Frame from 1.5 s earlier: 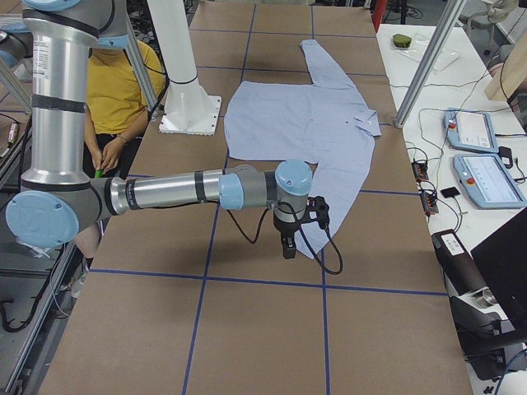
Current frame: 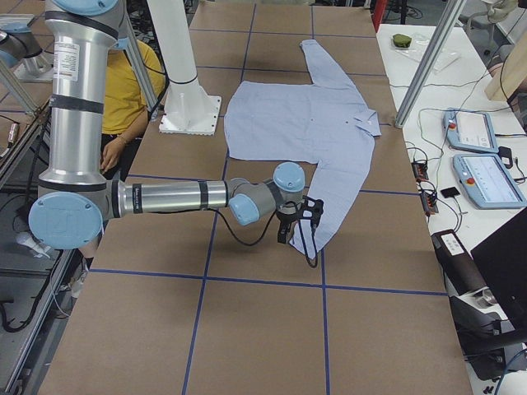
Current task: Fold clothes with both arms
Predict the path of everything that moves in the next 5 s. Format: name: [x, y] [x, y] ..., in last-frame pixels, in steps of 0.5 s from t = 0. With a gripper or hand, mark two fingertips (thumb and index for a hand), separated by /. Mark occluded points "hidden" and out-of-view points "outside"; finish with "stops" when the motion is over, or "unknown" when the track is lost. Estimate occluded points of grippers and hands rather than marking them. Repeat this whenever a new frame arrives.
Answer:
light blue shirt: [306, 133] [306, 133] [306, 133] [306, 133] [306, 133] [306, 133] [306, 132] [306, 128] [305, 124] [304, 119] [304, 117]
robot's right gripper: [290, 217]/[284, 240] [298, 227]/[288, 247] [301, 227]/[290, 245] [299, 228]/[289, 244] [299, 230]/[288, 245] [296, 235]/[293, 239] [301, 222]/[301, 222] [320, 175]/[320, 176] [326, 133]/[326, 133] [329, 101]/[329, 101] [326, 88]/[326, 88]

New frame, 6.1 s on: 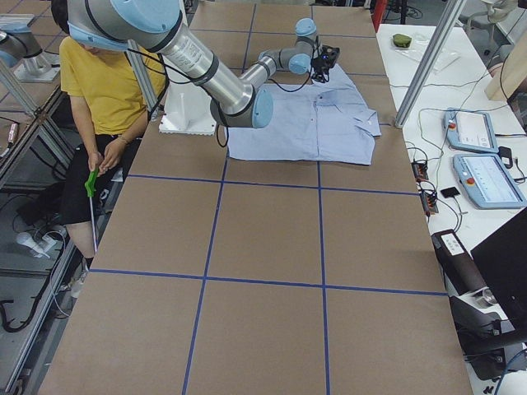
robot's left gripper: outside outside/[306, 2] [312, 12]/[308, 17] [304, 35]/[304, 39] [297, 37]/[299, 41] [299, 37]/[303, 42] [302, 39]/[305, 43] [302, 41]/[305, 44] [304, 43]/[304, 43] [321, 44]/[321, 44] [338, 47]/[338, 47]
robot's right gripper: [327, 76]/[324, 82] [332, 64]/[325, 80] [335, 67]/[328, 84] [330, 87]/[323, 105] [328, 96]/[321, 115] [329, 97]/[322, 116] [329, 99]/[322, 117] [329, 99]/[322, 118] [329, 98]/[322, 117] [331, 100]/[324, 119] [335, 125]/[329, 144]

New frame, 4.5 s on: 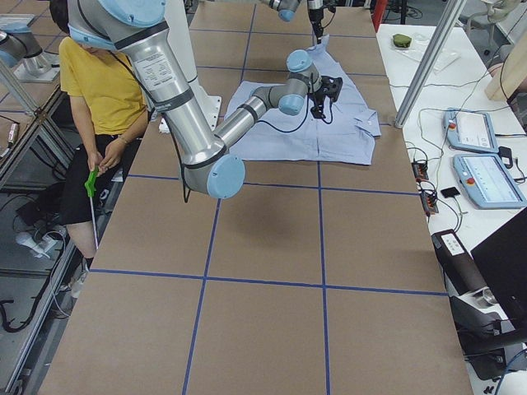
robot's left gripper: [319, 44]/[319, 44] [338, 45]/[338, 45] [333, 76]/[333, 76] [327, 104]/[328, 105] [322, 106]/[327, 109] [307, 86]/[313, 87] [298, 71]/[304, 71] [297, 66]/[303, 65] stops
robot's right gripper: [331, 99]/[324, 117] [335, 123]/[328, 142] [329, 144]/[321, 163] [324, 156]/[317, 176] [319, 154]/[312, 174] [302, 143]/[295, 163] [265, 135]/[254, 151] [242, 138]/[229, 151] [240, 146]/[228, 157] [239, 149]/[228, 159] [237, 150]/[227, 159]

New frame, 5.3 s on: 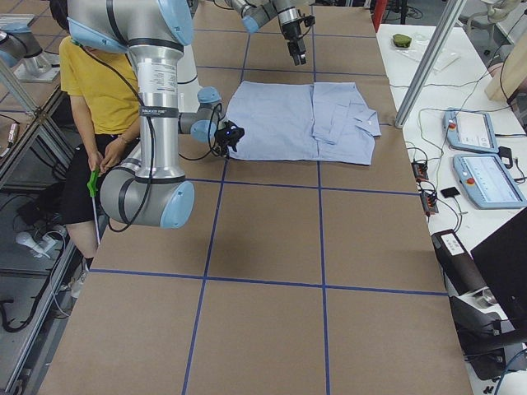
hand on the right: [103, 165]/[100, 174] [103, 165]/[100, 174] [99, 134]/[95, 139] [92, 84]/[85, 82] [87, 53]/[79, 47] [87, 53]/[79, 47] [88, 52]/[80, 47] [89, 52]/[81, 46] [90, 52]/[82, 46] [93, 52]/[84, 46] [96, 53]/[89, 47]
robot's left gripper: [298, 66]/[304, 65] [298, 66]/[303, 65] [282, 68]/[288, 71] [260, 71]/[266, 77] [253, 74]/[257, 80] [246, 80]/[250, 85] [245, 81]/[249, 86] [244, 79]/[248, 84] [243, 81]/[246, 85] [244, 81]/[244, 81] [242, 71]/[242, 71]
robot's right gripper: [235, 152]/[228, 159] [232, 154]/[232, 155] [232, 147]/[232, 147] stops

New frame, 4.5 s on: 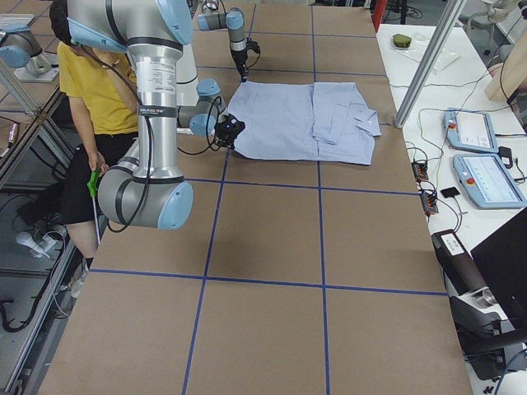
light blue shirt: [301, 121] [300, 119] [300, 117] [306, 117] [320, 118] [325, 118] [329, 118] [331, 119] stops
green-handled reacher tool: [94, 203] [94, 203] [94, 203] [94, 203] [93, 203] [94, 202] [96, 201] [99, 201] [103, 203] [107, 205] [108, 203]
hand on the right: [92, 52]/[84, 46] [96, 53]/[88, 47] [99, 53]/[93, 47] [99, 82]/[95, 81] [95, 140]/[95, 148] [95, 155]/[96, 165] [97, 161]/[98, 172] [98, 168]/[100, 179] [98, 178]/[103, 188] [98, 188]/[106, 197] [100, 187]/[107, 196]
robot's left gripper: [244, 82]/[244, 82] [243, 72]/[243, 72] [240, 62]/[240, 62] [265, 59]/[265, 60] [304, 51]/[304, 51] [327, 48]/[327, 48] [341, 62]/[341, 62] [350, 71]/[350, 71] [352, 72]/[356, 72] [353, 66]/[361, 66] [352, 62]/[360, 61]
robot's right gripper: [233, 149]/[233, 149] [233, 147]/[233, 147] [234, 135]/[233, 136] [262, 120]/[262, 121] [306, 116]/[305, 117] [340, 124]/[339, 124] [356, 137]/[355, 137] [360, 146]/[360, 146] [364, 147]/[363, 148] [377, 129]/[365, 139] [351, 127]/[334, 141]

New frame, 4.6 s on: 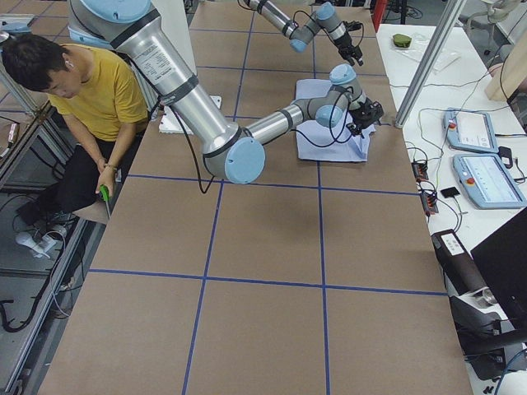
light blue shirt: [333, 121] [333, 121] [333, 121] [333, 121] [333, 120] [333, 120] [312, 126] [290, 131] [279, 134] stops
green-handled reacher tool: [108, 206] [109, 203] [109, 200] [111, 196] [114, 192] [117, 188] hidden hidden hidden hidden [119, 189]
hand on the left: [106, 168]/[101, 173] [108, 169]/[104, 174] [110, 170]/[106, 176] [109, 170]/[106, 176] [107, 168]/[104, 174] [105, 165]/[101, 173] [113, 123]/[109, 126] [122, 79]/[118, 78] [126, 57]/[122, 54] stops
hand on the right: [98, 190]/[106, 198] [100, 187]/[107, 196] [102, 184]/[108, 194] [104, 180]/[110, 190] [106, 175]/[113, 186] [108, 170]/[115, 181] outside outside outside outside [108, 172]/[114, 180]
robot's left gripper: [354, 65]/[361, 65] [352, 61]/[359, 60] [352, 60]/[359, 59] [351, 60]/[358, 59] [350, 60]/[358, 59] [350, 60]/[358, 59] [343, 58]/[349, 57] [325, 63]/[332, 61] [295, 79]/[302, 78] [289, 90]/[297, 91] [287, 93]/[294, 94]
robot's right gripper: [377, 126]/[364, 137] [341, 130]/[324, 143] [313, 143]/[297, 155] [313, 149]/[297, 160] [313, 152]/[301, 160] [306, 149]/[305, 149] [262, 133]/[262, 133] [215, 120]/[211, 123] [239, 106]/[222, 116] [250, 102]/[232, 114] [251, 104]/[234, 115]

